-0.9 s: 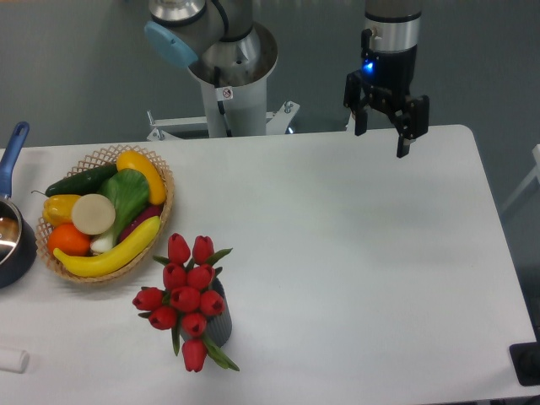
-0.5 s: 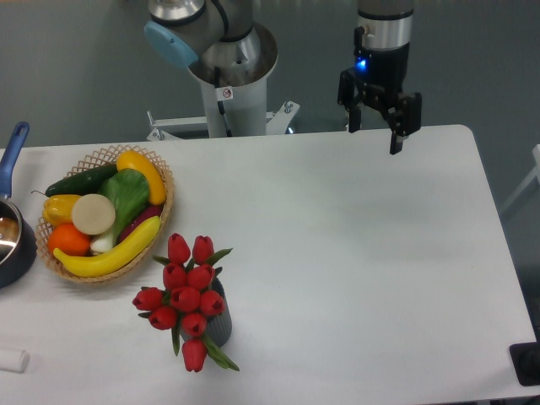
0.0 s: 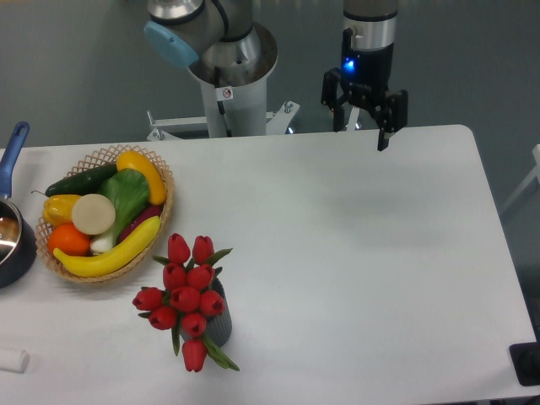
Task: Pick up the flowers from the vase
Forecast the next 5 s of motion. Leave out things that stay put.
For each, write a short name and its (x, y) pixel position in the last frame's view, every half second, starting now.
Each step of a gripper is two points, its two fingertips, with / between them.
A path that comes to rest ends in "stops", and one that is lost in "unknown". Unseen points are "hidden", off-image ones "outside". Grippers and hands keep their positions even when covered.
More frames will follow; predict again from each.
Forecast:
gripper: (380, 147)/(339, 130) (358, 164)/(310, 149) (305, 196)/(260, 172) (262, 230)/(222, 196) (246, 256)/(206, 219) (233, 279)/(195, 239) (231, 300)/(194, 259) (225, 314)/(190, 272) (212, 320)/(179, 276) (203, 319)/(179, 287) (198, 314)/(181, 292)

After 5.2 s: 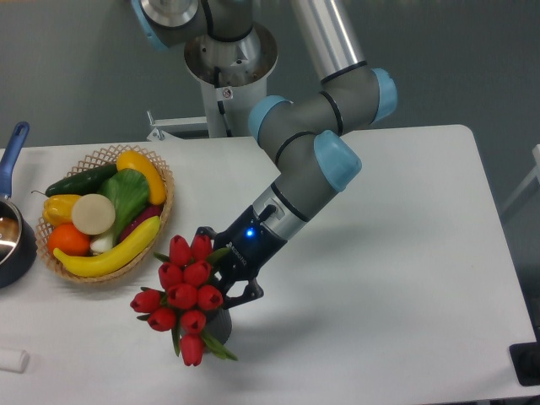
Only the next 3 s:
red tulip bouquet: (183, 298) (181, 287) (172, 264) (173, 245) (199, 230) (262, 208) (322, 201)
gripper: (198, 313)/(182, 292) (193, 304)/(176, 283) (178, 280)/(158, 259) (182, 275)/(160, 253) (202, 268)/(176, 246) (241, 247)/(211, 227) (374, 230)/(342, 216)

